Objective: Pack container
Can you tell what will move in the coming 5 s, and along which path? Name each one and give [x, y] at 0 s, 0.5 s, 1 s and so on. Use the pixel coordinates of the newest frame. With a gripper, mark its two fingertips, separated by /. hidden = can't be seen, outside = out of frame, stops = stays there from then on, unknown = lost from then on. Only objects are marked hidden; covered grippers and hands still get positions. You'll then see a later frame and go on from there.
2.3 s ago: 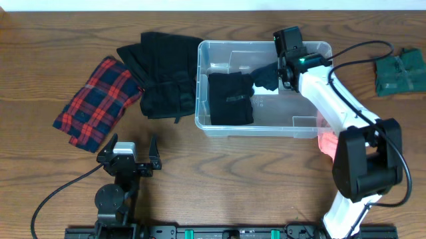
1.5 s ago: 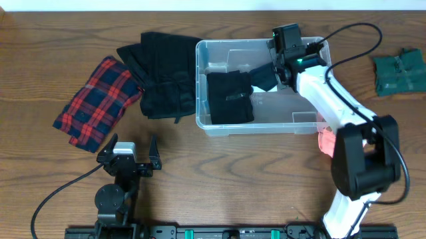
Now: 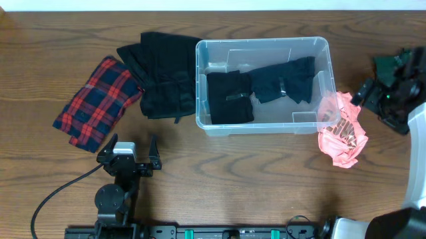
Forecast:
pink printed garment: [341, 129] [341, 129] [340, 130] [339, 130] [345, 127] [363, 105] [337, 70] [287, 66] [261, 80] [260, 90] [257, 92]
robot's right gripper: [356, 101]/[388, 122] [348, 123]/[374, 145] [339, 129]/[362, 149] [345, 136]/[350, 140] [349, 140]/[349, 141] [377, 112]/[378, 112] [365, 71]/[365, 71] [288, 69]/[288, 69] [263, 89]/[264, 89] [261, 92]/[262, 92] [255, 95]/[256, 96]

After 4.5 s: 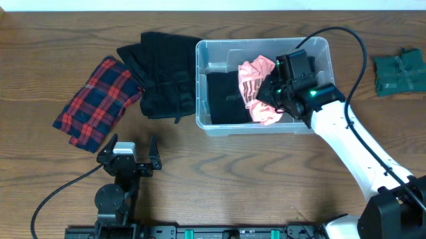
pink printed garment: [260, 90] [257, 92] [260, 96] [263, 98] [264, 99] stops
robot's right gripper: [261, 92]/[262, 92] [255, 95]/[256, 96] [253, 106]/[264, 109] [246, 101]/[274, 97] [246, 93]/[275, 88] [256, 115]/[284, 106] [266, 105]/[286, 97] [268, 105]/[273, 103] [260, 114]/[267, 112] [255, 81]/[266, 78] [246, 100]/[260, 96]

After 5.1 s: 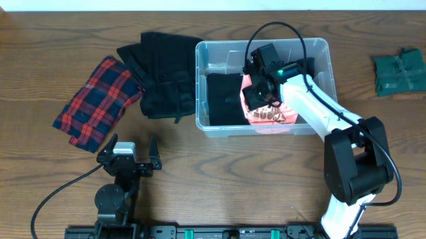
robot's right gripper: [245, 101]/[260, 96] [265, 84]/[286, 77] [302, 95]/[302, 95] [299, 105]/[299, 105] [289, 112]/[289, 112] [278, 114]/[278, 114] [285, 100]/[285, 100] [304, 100]/[304, 100] [302, 105]/[304, 105] [288, 109]/[292, 110] [278, 110]/[283, 110]

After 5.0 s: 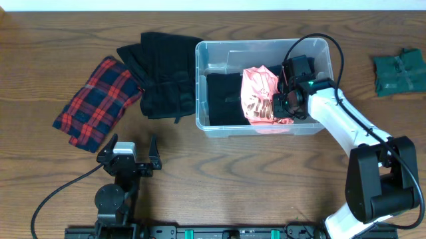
green folded garment: [401, 72] [401, 72] [401, 72] [401, 72] [401, 72] [391, 81] [381, 91] [371, 99] [367, 103] stops
robot's right gripper: [278, 110]/[283, 110] [278, 102]/[299, 102] [315, 74]/[342, 77] [399, 55]/[417, 66] [419, 53]/[419, 53] [405, 81]/[405, 81] [386, 98]/[386, 98] [368, 109]/[369, 109] [375, 91]/[387, 96] [388, 101]/[402, 120] [369, 108]/[377, 128]

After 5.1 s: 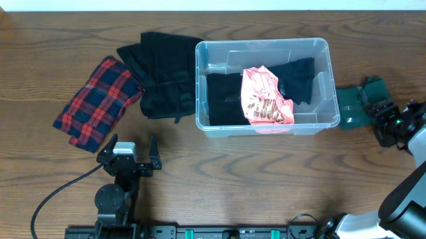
green folded garment: [364, 104] [363, 104] [362, 100] [362, 99] [366, 90] [346, 76] [300, 86] [293, 98] [292, 98] [294, 96] [296, 97]
robot's right gripper: [368, 108]/[375, 127] [367, 106]/[371, 129] [365, 103]/[366, 118] [361, 112]/[362, 113] [377, 99]/[377, 99] [355, 74]/[355, 74] [299, 100]/[299, 100] [299, 108]/[299, 108] [301, 100]/[302, 99] [302, 101]/[302, 101] [301, 105]/[314, 101]

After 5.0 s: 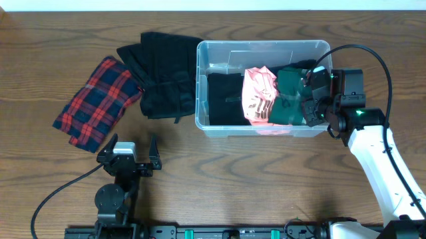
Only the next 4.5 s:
robot's right gripper: [301, 105]/[314, 101] [297, 89]/[328, 80] [306, 78]/[306, 78] [296, 103]/[296, 103] [304, 77]/[304, 77] [292, 113]/[292, 113] [289, 115]/[289, 115] [298, 67]/[298, 67] [282, 90]/[282, 90] [288, 76]/[297, 75]

